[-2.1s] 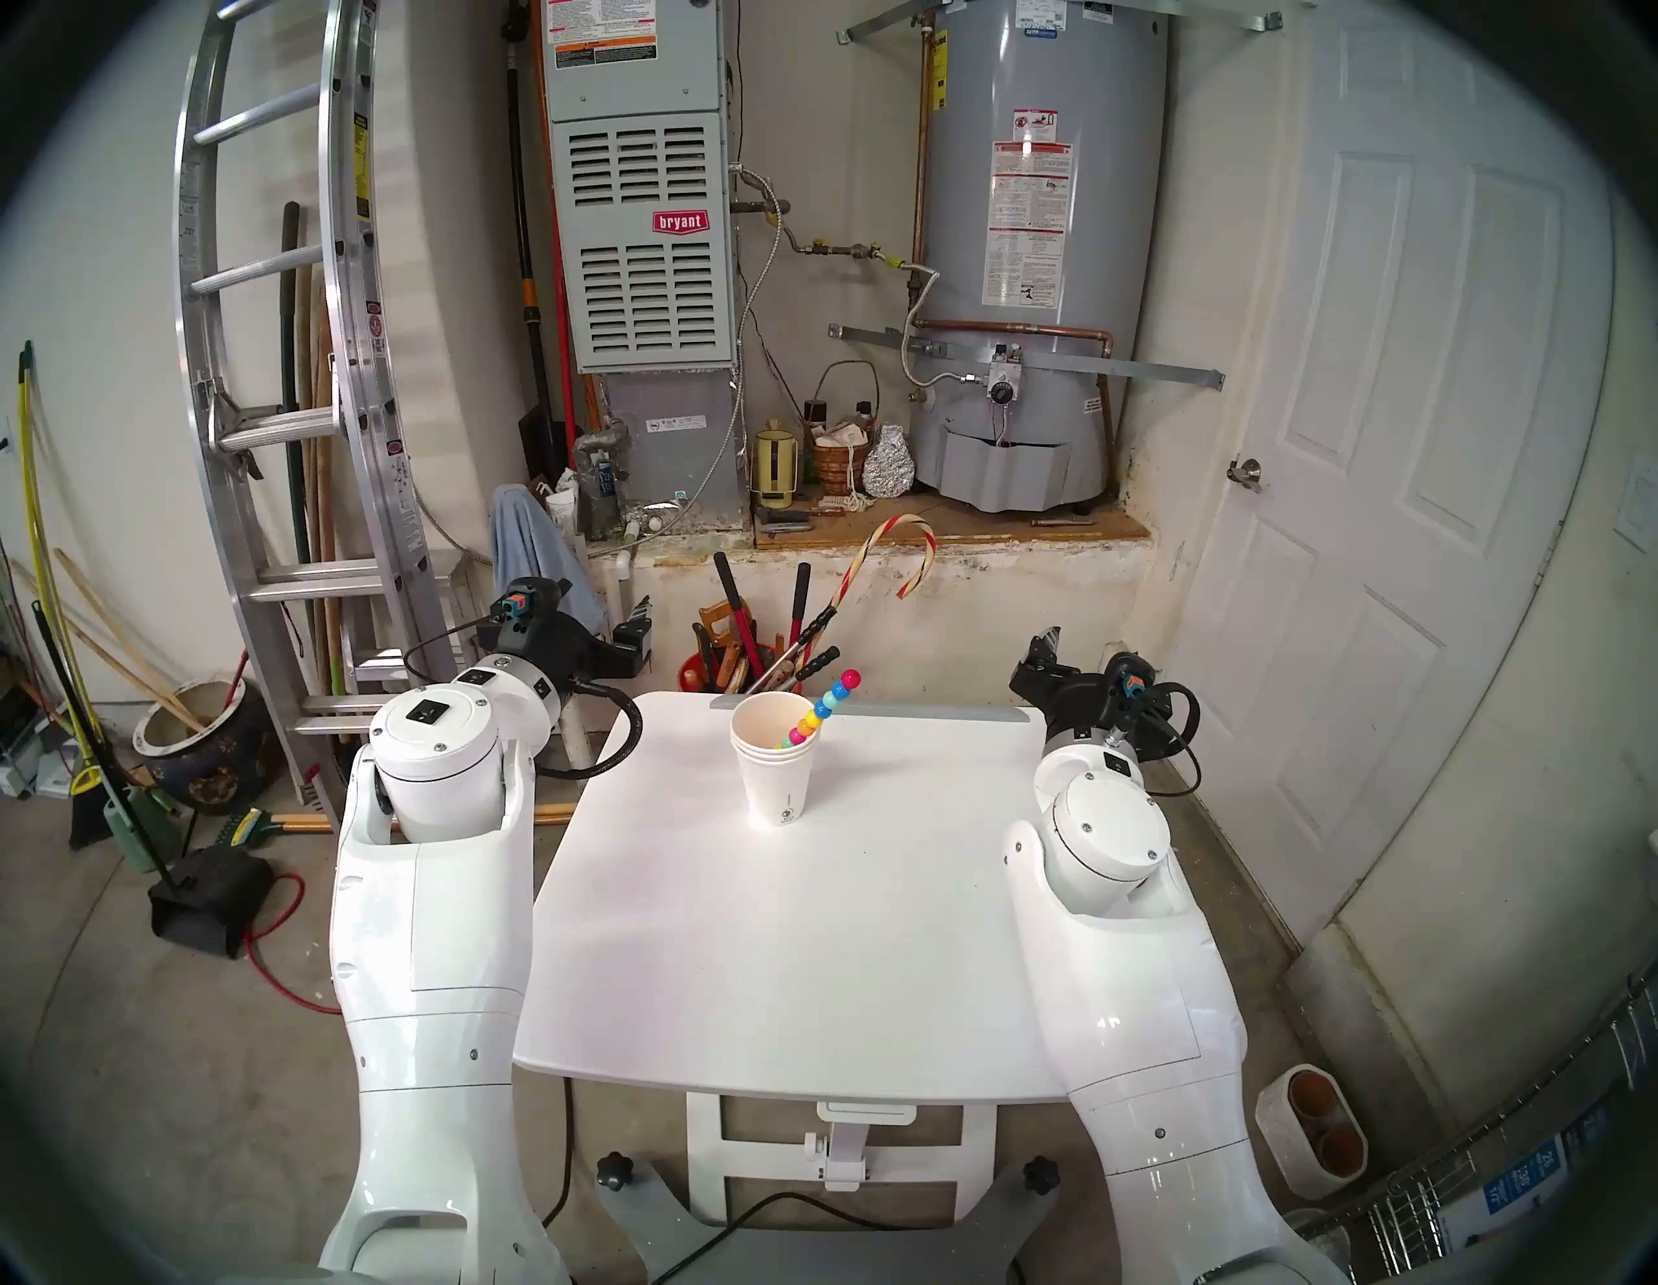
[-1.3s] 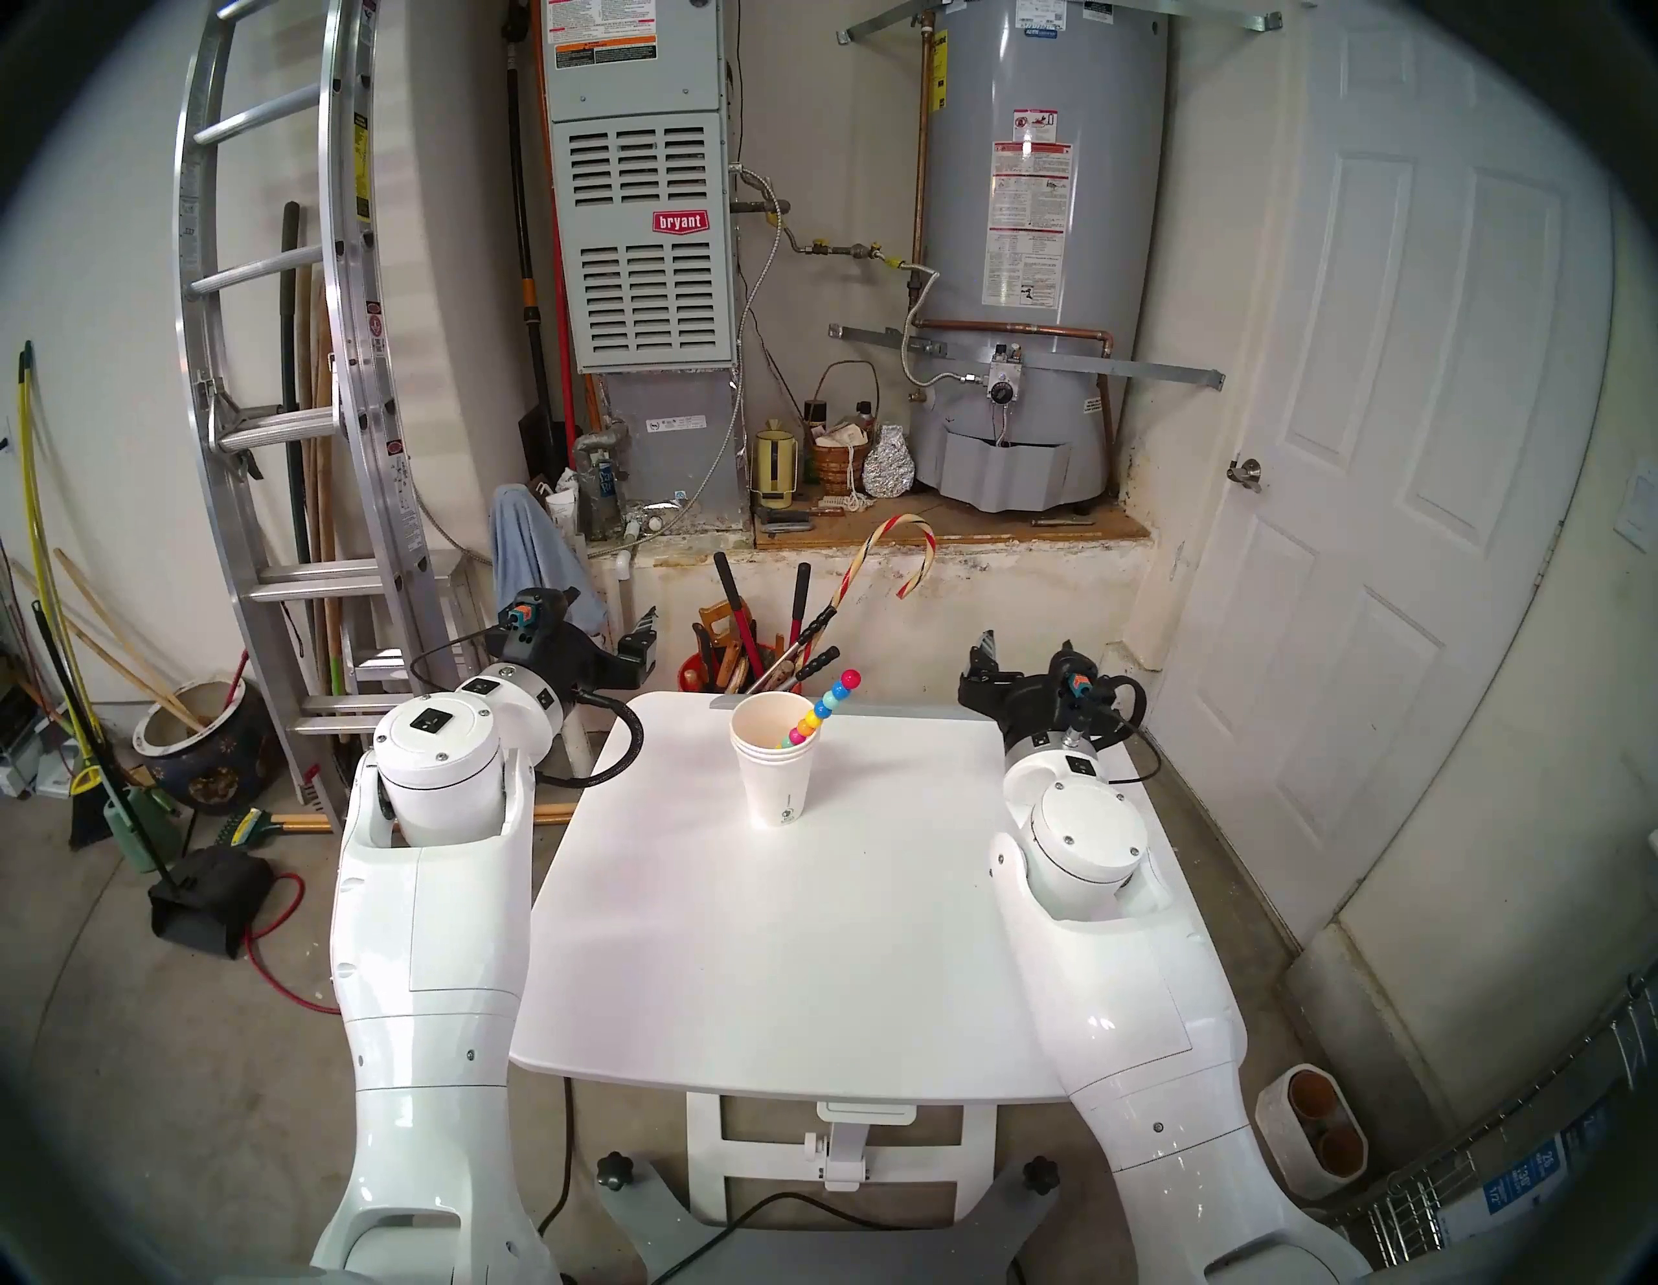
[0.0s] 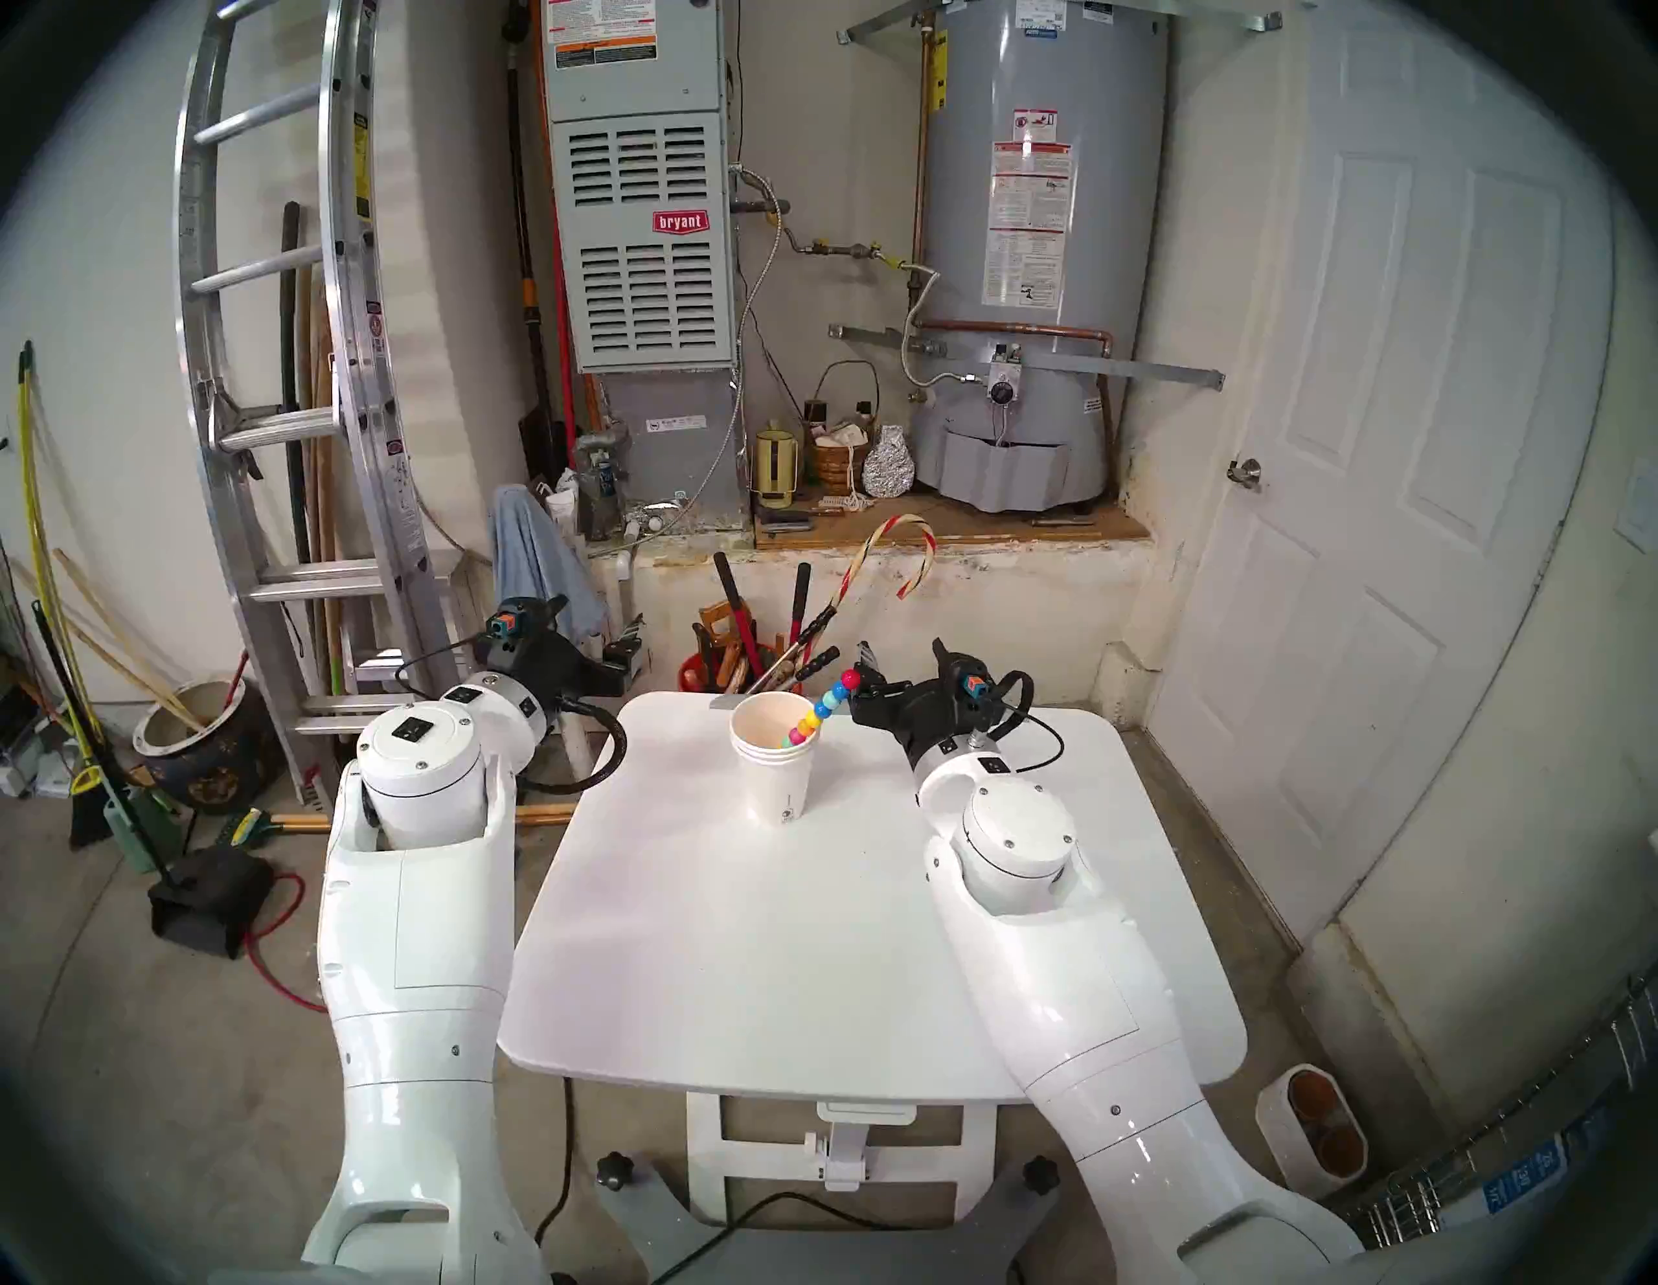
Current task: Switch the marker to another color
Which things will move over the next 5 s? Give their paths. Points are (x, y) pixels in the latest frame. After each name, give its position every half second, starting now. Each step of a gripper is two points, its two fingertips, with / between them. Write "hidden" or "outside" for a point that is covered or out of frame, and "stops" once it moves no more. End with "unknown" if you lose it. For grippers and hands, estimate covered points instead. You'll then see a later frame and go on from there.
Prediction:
robot's right gripper: (931, 645)/(862, 642) (924, 645)/(854, 644) (948, 657)/(878, 657) (924, 680)/(856, 689) (909, 683)/(842, 698) (899, 713)/(832, 733) (889, 707)/(822, 729) (884, 703)/(815, 725) (884, 695)/(814, 714) (881, 687)/(812, 704) (876, 677)/(807, 693)

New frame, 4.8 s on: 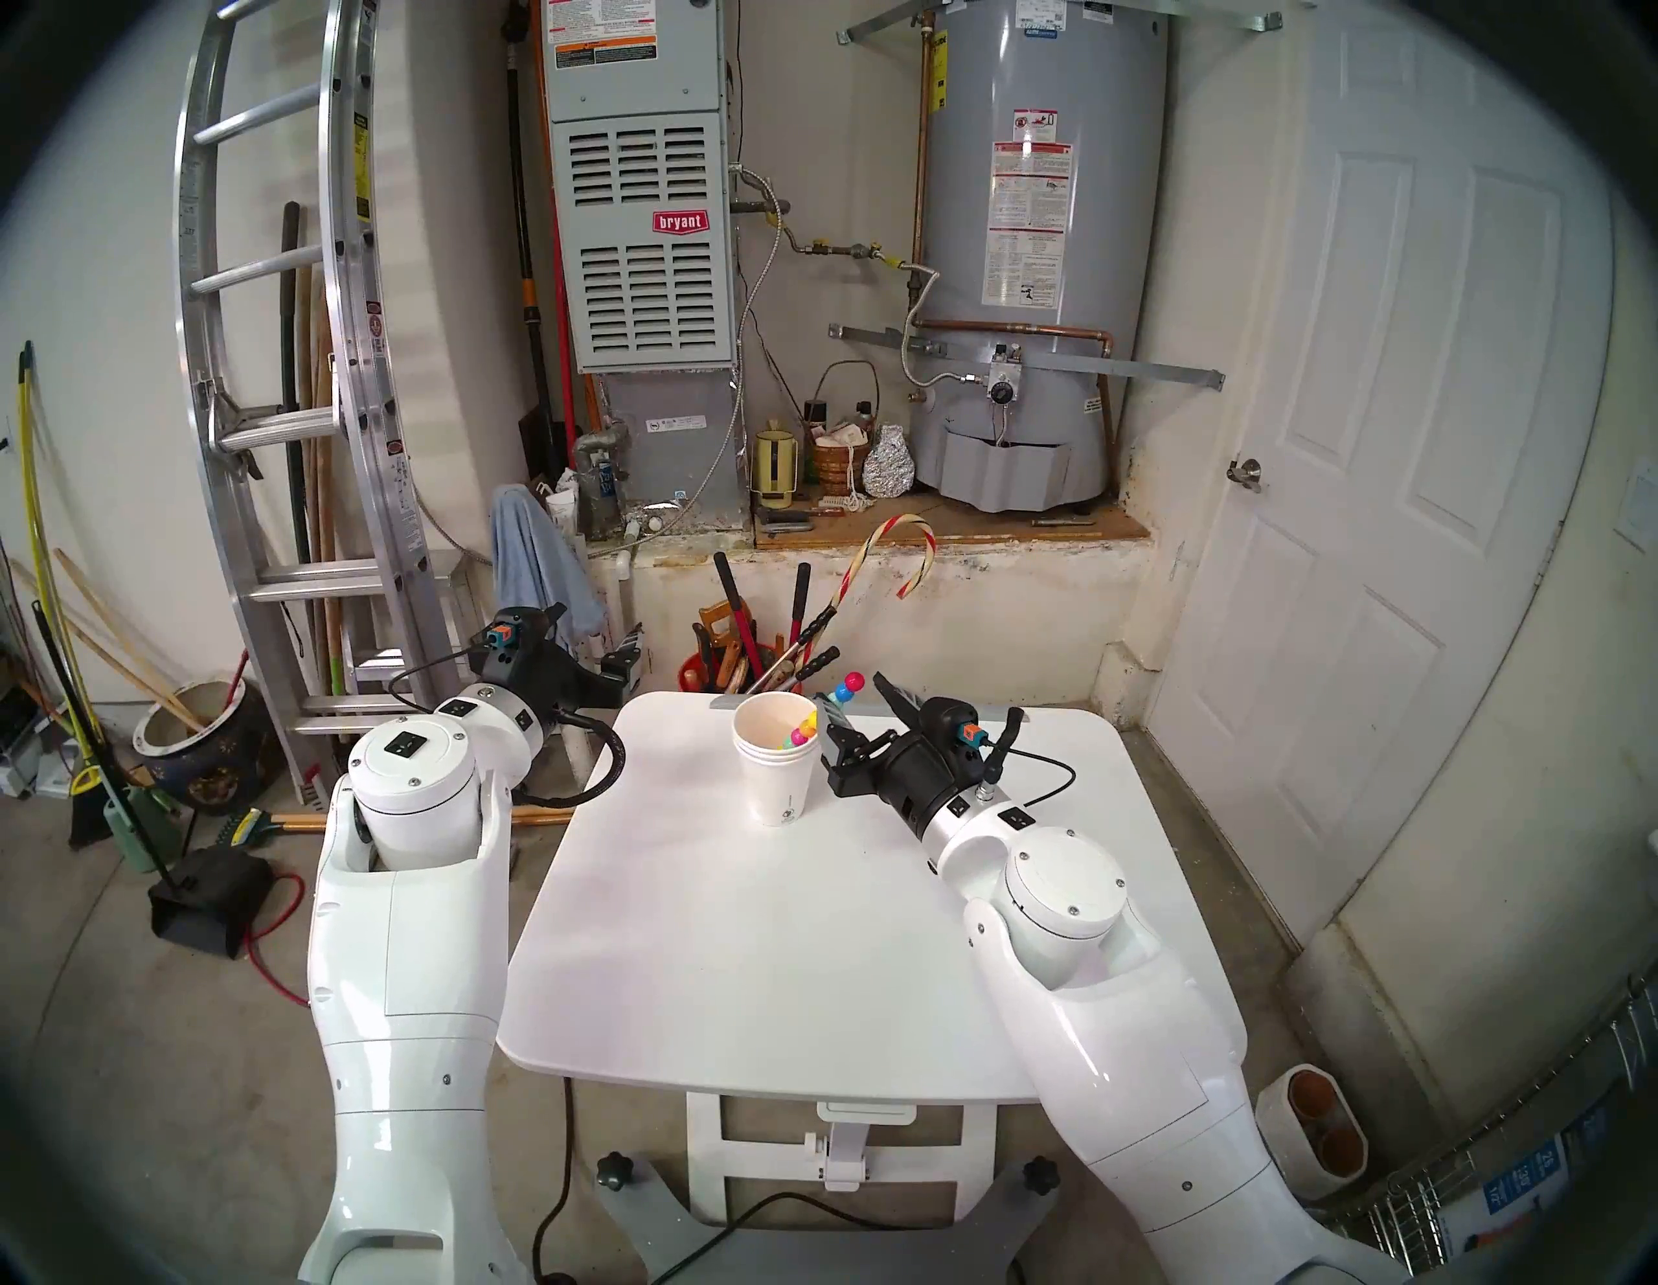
long beaded marker section with red end: (826, 710) (829, 694) (831, 677) (860, 627) (895, 547) (871, 497) (828, 489) (797, 491) (765, 494) (754, 508) (751, 529)
short beaded marker section with mint end: hidden hidden (788, 741) (802, 701) (822, 624) (810, 581) (784, 578) (761, 583) (738, 587) (728, 601) (725, 619)
robot's left gripper: (562, 607)/(635, 624) (566, 607)/(638, 623) (564, 606)/(636, 622) (563, 601)/(635, 617) (565, 587)/(638, 605) (590, 569)/(660, 590) (614, 559)/(679, 586) (668, 575)/(730, 608) (681, 572)/(744, 606) (692, 567)/(755, 601) (699, 563)/(761, 599)
robot's right gripper: (880, 680)/(811, 697) (851, 677)/(823, 684) (842, 660)/(827, 663) (870, 610)/(861, 611) (920, 516)/(913, 515) (888, 459)/(880, 459) (819, 454)/(811, 456) (784, 452)/(777, 455) (766, 464)/(759, 467) (757, 484)/(749, 488) (754, 503)/(747, 506)

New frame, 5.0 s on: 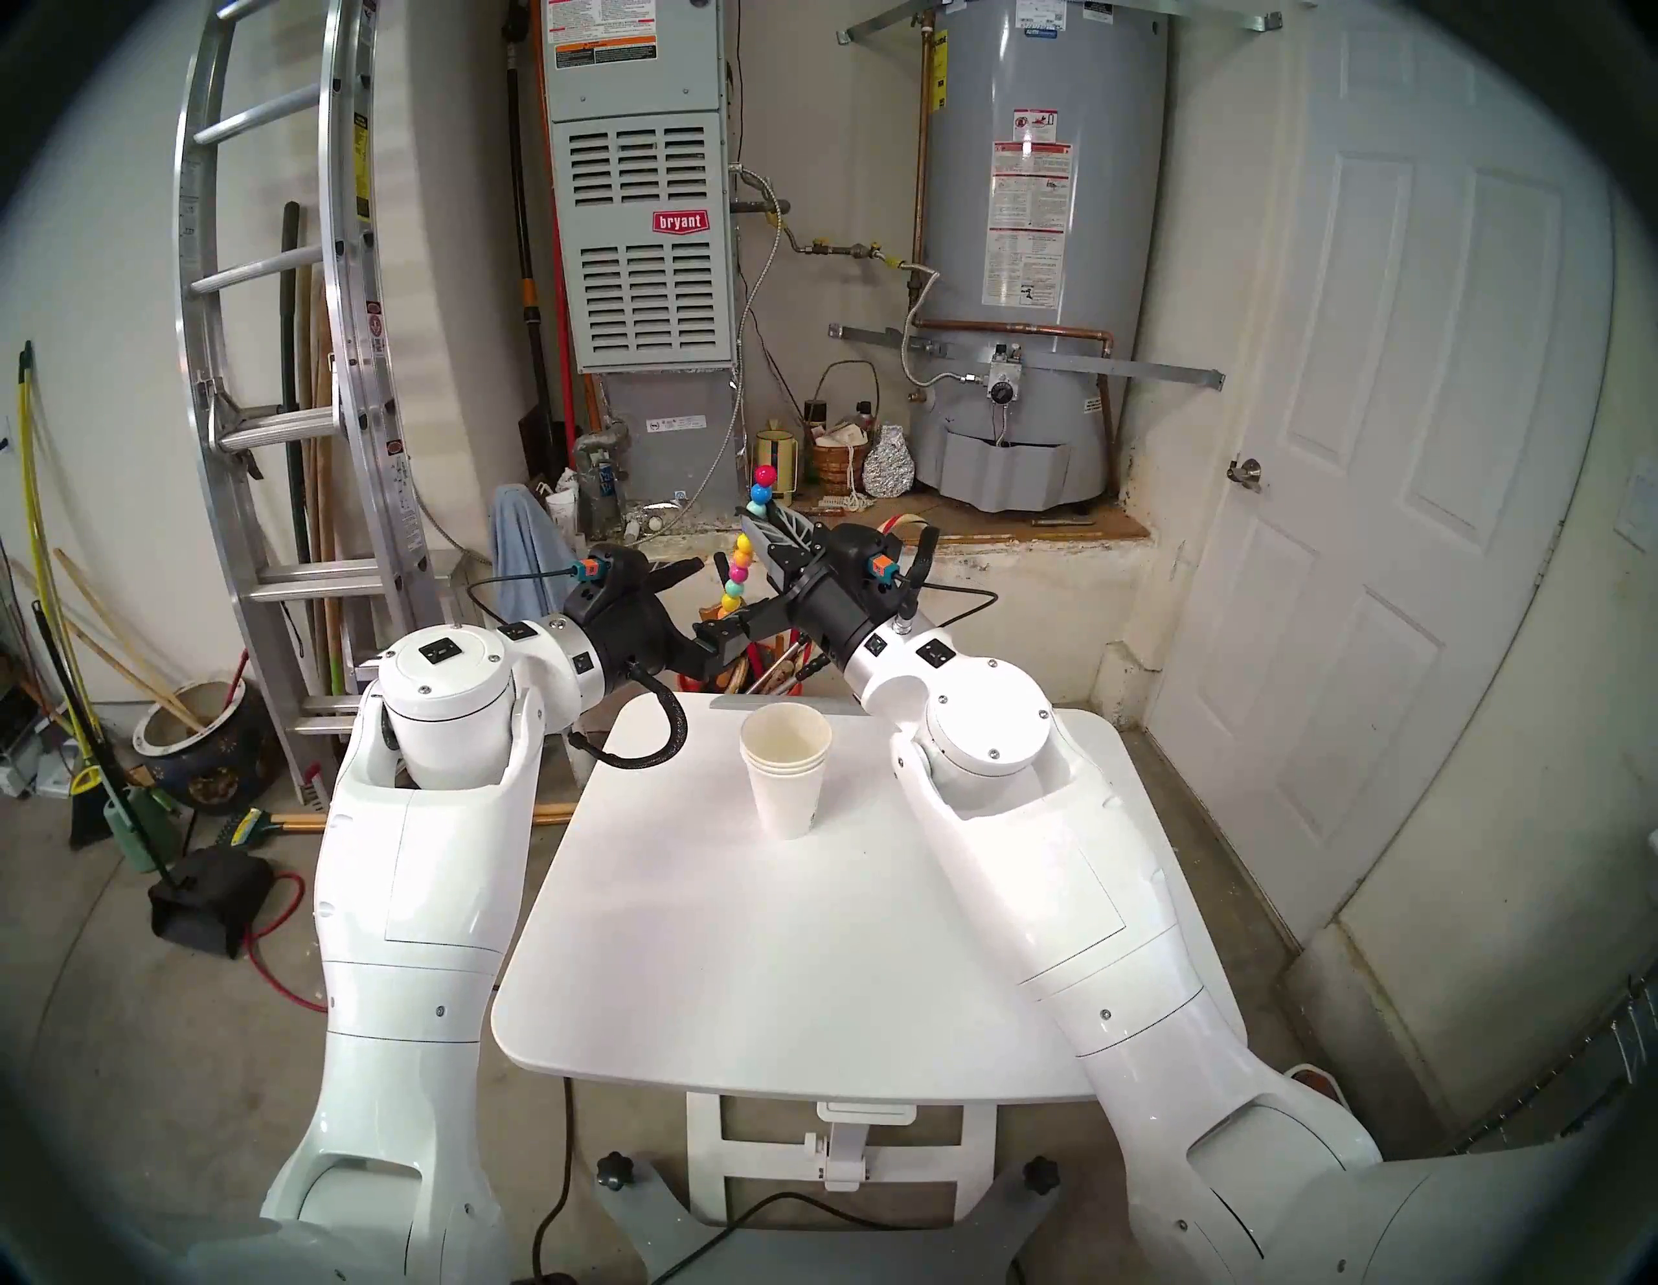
long beaded marker section with red end: (751, 529) (751, 531) (756, 531) (762, 539) (768, 547) (759, 529) (746, 534) (744, 539) (748, 540) (767, 527) (791, 504)
robot's left gripper: (699, 563)/(761, 599) (699, 568)/(746, 595) (723, 589)/(725, 590) (722, 590)/(724, 591) (699, 582)/(732, 601) (714, 590)/(770, 625) (721, 589)/(757, 611) (722, 589)/(750, 606) (734, 594)/(753, 606) (732, 585)/(743, 591) (719, 621)/(730, 628)
robot's right gripper: (754, 503)/(747, 506) (757, 508)/(749, 511) (761, 506)/(754, 510) (763, 513)/(756, 516) (776, 520)/(769, 523) (755, 502)/(748, 505) (742, 506)/(735, 510) (748, 518)/(742, 521) (745, 517)/(739, 520) (767, 508)/(760, 511) (830, 443)/(823, 444)

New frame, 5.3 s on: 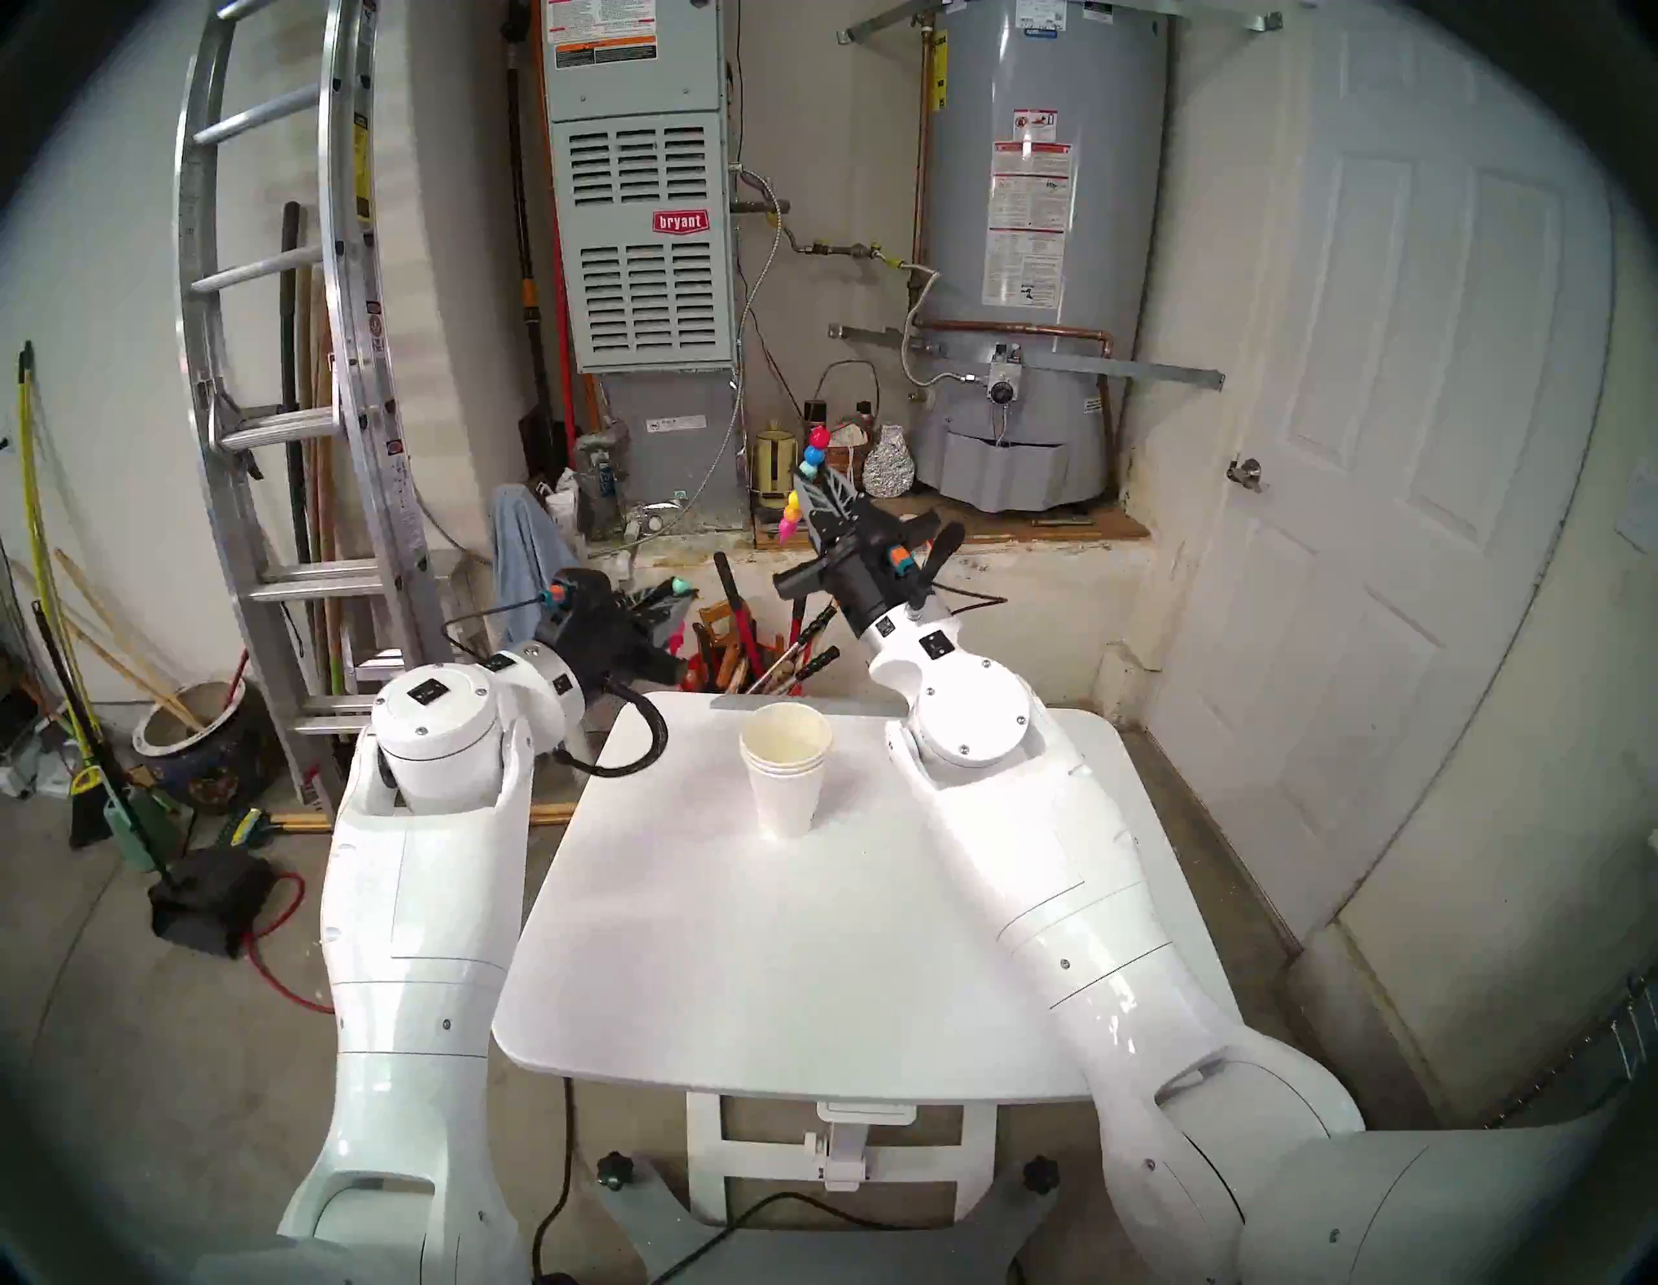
long beaded marker section with red end: (800, 487) (771, 541) (741, 596) (739, 598) (736, 601) (738, 598) (741, 604) (741, 603) (741, 601) (761, 587) (812, 548)
short beaded marker section with mint end: (676, 624) (674, 558) (671, 492) (688, 496) (702, 500) (705, 495) (712, 508) (707, 502) (702, 497) (722, 485) (793, 453)
robot's left gripper: (676, 579)/(688, 583) (616, 455)/(629, 456) (655, 449)/(666, 449) (678, 447)/(689, 447) (684, 448)/(695, 448) (687, 448)/(698, 448) (696, 466)/(707, 468) (686, 468)/(697, 470) (673, 454)/(684, 455) (657, 457)/(703, 462) (512, 425)/(586, 419)
robot's right gripper: (805, 464)/(798, 466) (758, 537)/(753, 541) (729, 551)/(724, 557) (722, 556)/(718, 561) (718, 541)/(713, 546) (722, 539)/(718, 544) (724, 546)/(720, 551) (731, 546)/(726, 551) (727, 537)/(722, 542) (720, 541)/(715, 546) (804, 504)/(799, 508)

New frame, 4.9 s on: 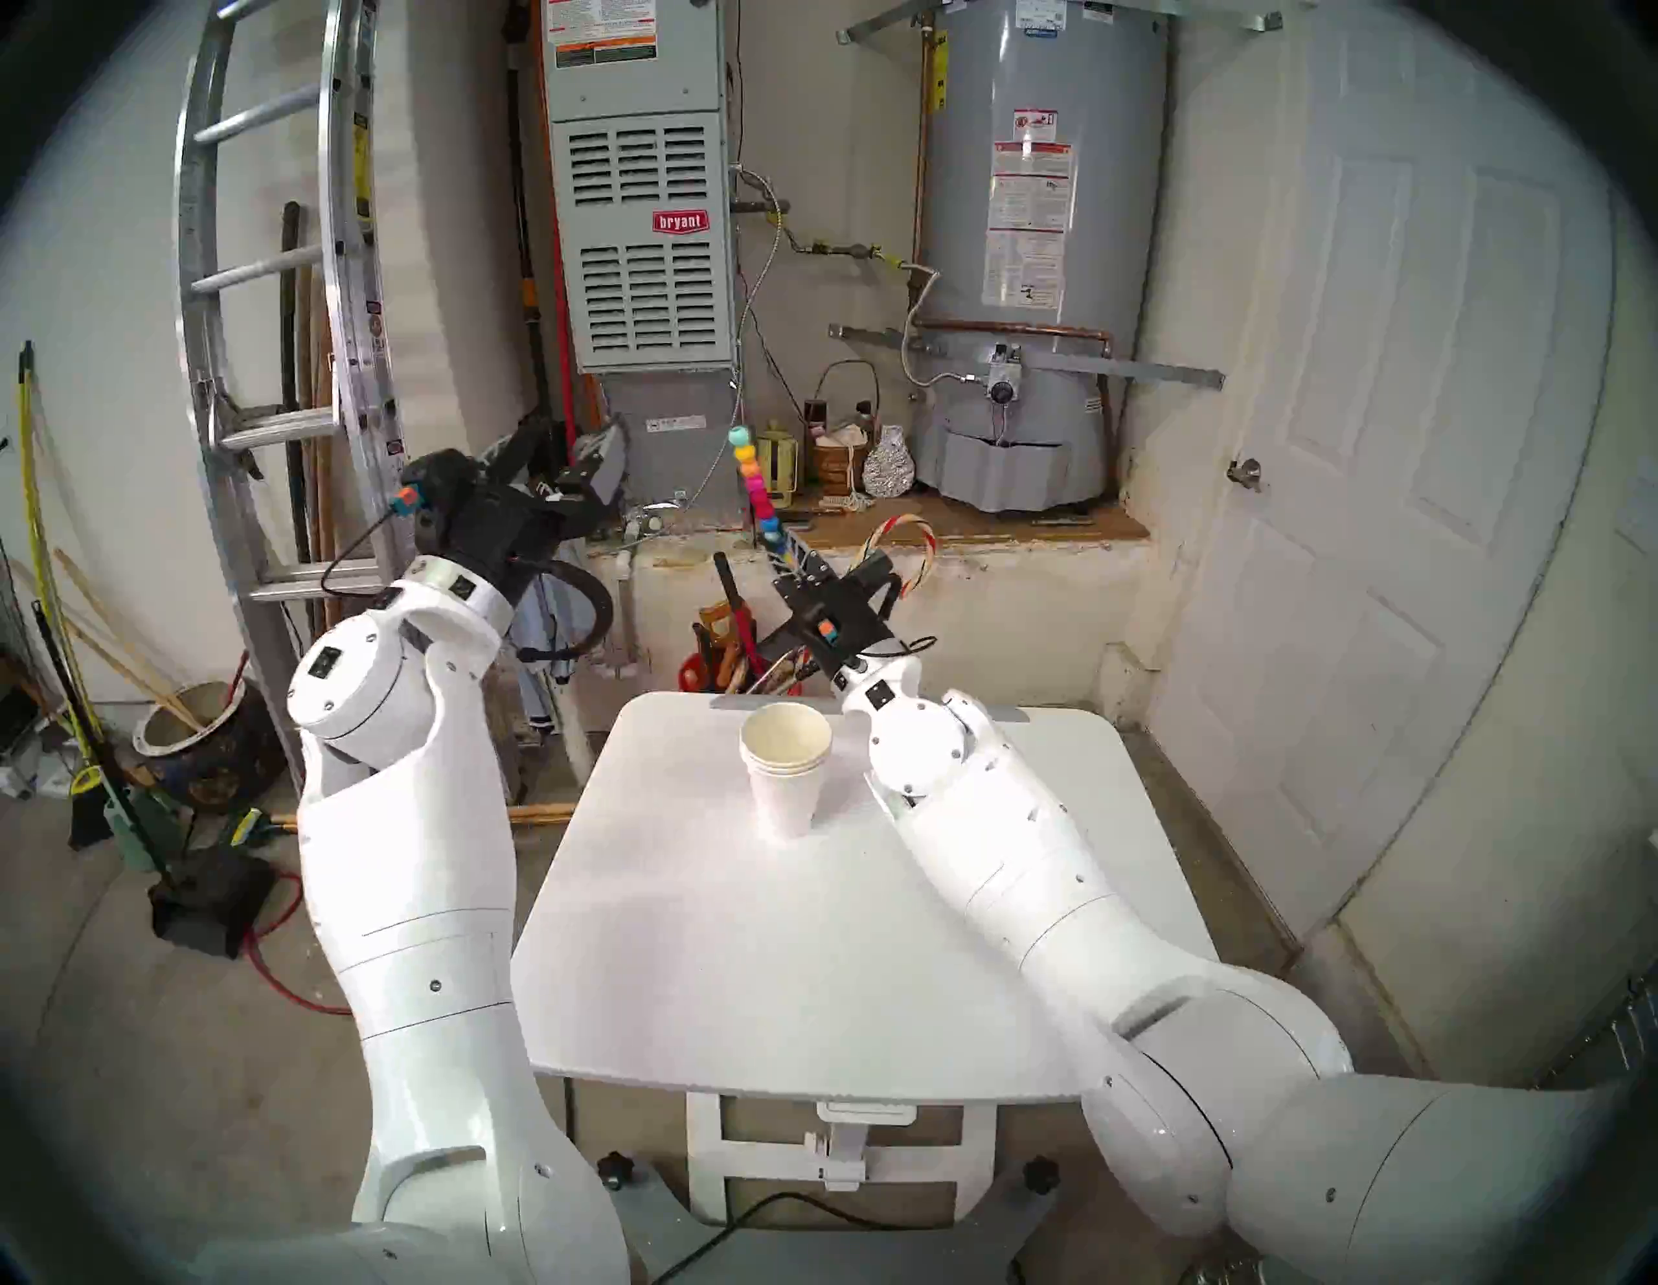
long beaded marker section with red end: (788, 567) (909, 469) (896, 519) (866, 580) (836, 640) (817, 688) (819, 696) (823, 682) (813, 682) (803, 694) (800, 696)
short beaded marker section with mint end: (751, 471) (958, 378) (953, 435) (915, 493) (877, 543) (850, 582) (849, 589) (856, 578) (843, 581) (826, 595) (824, 594)
robot's left gripper: (532, 418)/(606, 413) (514, 502)/(585, 499) (549, 518)/(620, 523) (558, 520)/(629, 528) stops
robot's right gripper: (776, 521)/(771, 525) (923, 435)/(917, 435) (897, 499)/(891, 498) (882, 556)/(876, 557) (844, 621)/(839, 622) (815, 673)/(809, 675) (823, 667)/(817, 669) (823, 671)/(817, 673) (815, 654)/(809, 655) (804, 668)/(798, 670) (809, 665)/(791, 671)

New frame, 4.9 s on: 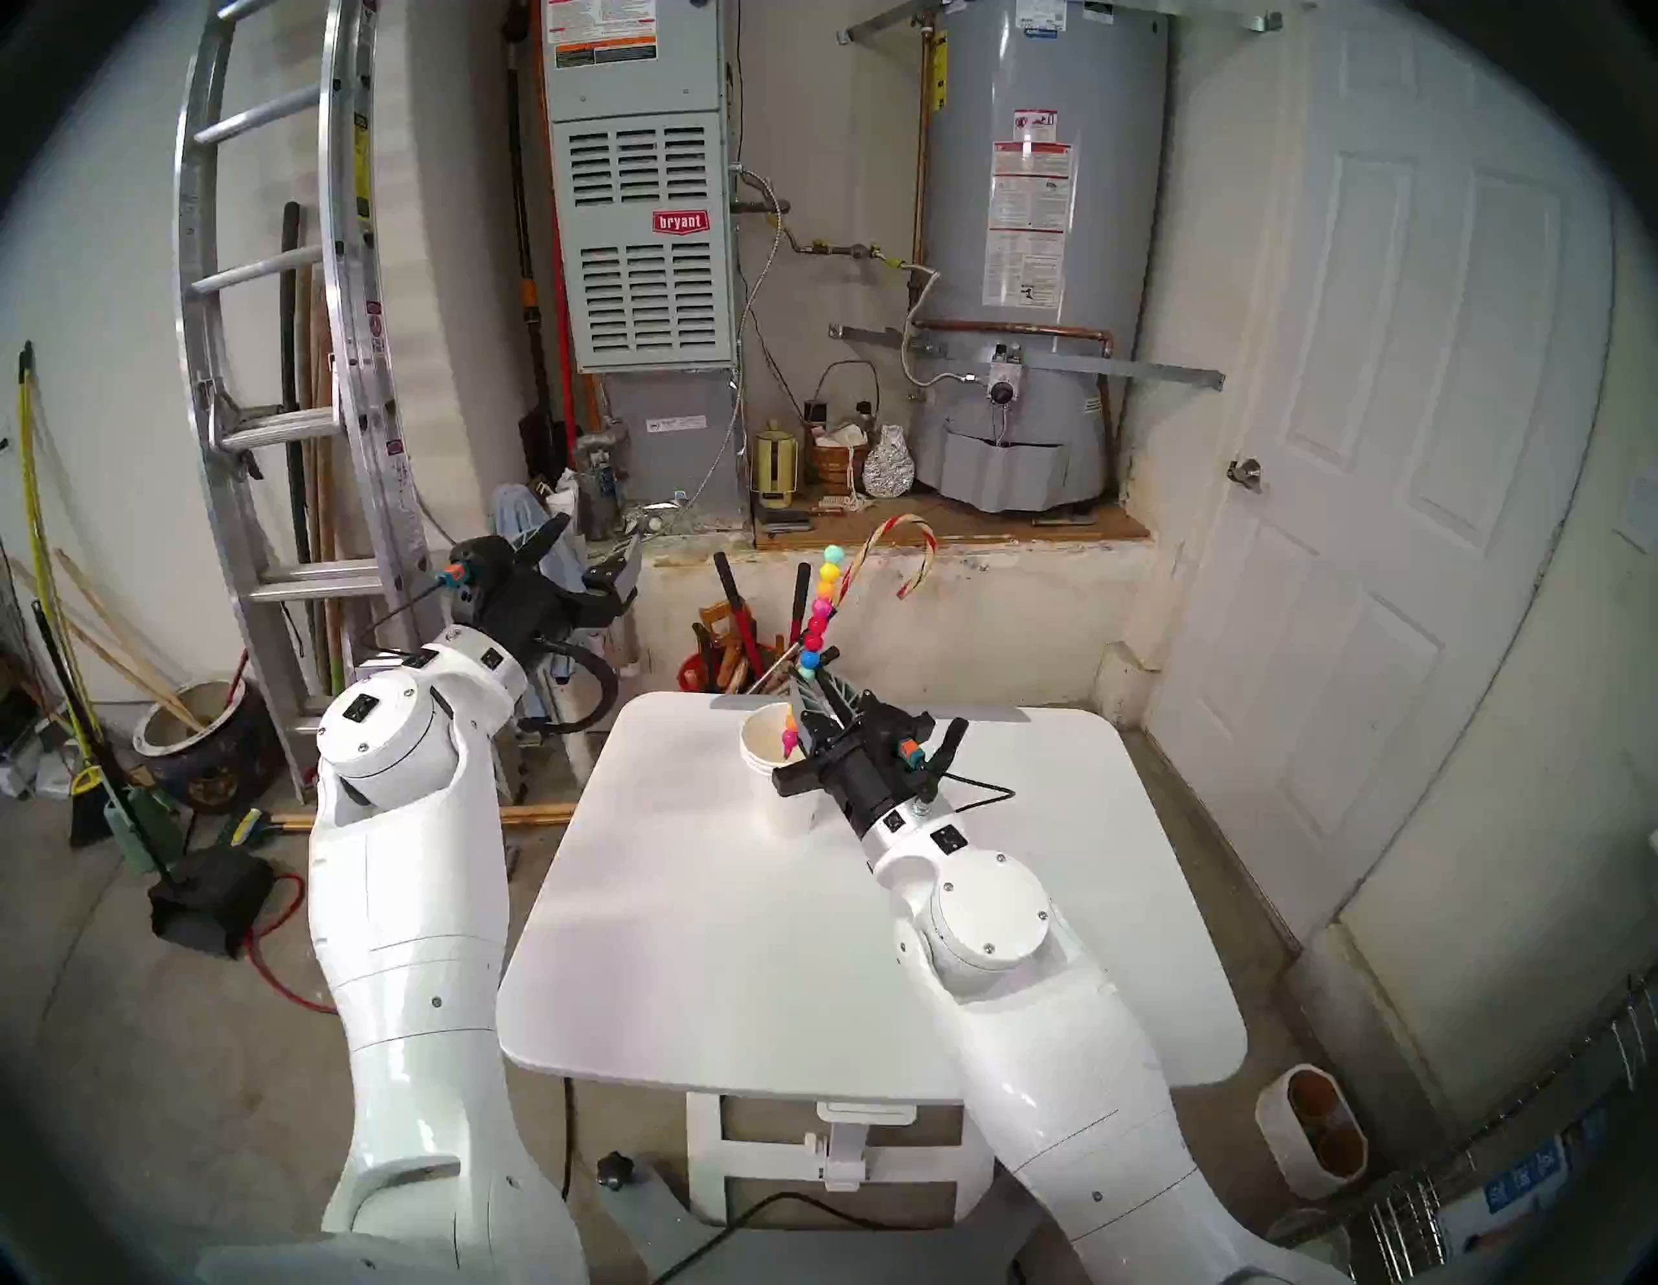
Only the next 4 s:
long beaded marker section with red end: (800, 694) (800, 702) (803, 712) (795, 749) stops
short beaded marker section with mint end: (824, 593) (824, 598) (826, 614) (813, 663) (795, 668) stops
robot's left gripper: (565, 516)/(634, 524) (566, 515)/(636, 523) (567, 514)/(637, 523) (567, 514)/(637, 523) (567, 514)/(637, 523) (567, 514)/(637, 523) (556, 518)/(626, 524) (594, 543)/(668, 547) (576, 553)/(653, 553)
robot's right gripper: (809, 665)/(791, 671) (812, 671)/(788, 679) (814, 685)/(791, 692) (814, 692)/(788, 701) (822, 692)/(775, 708) (824, 689)/(776, 705) (990, 594)/(913, 591) (1107, 605)/(1035, 580) (1137, 628)/(1065, 596)

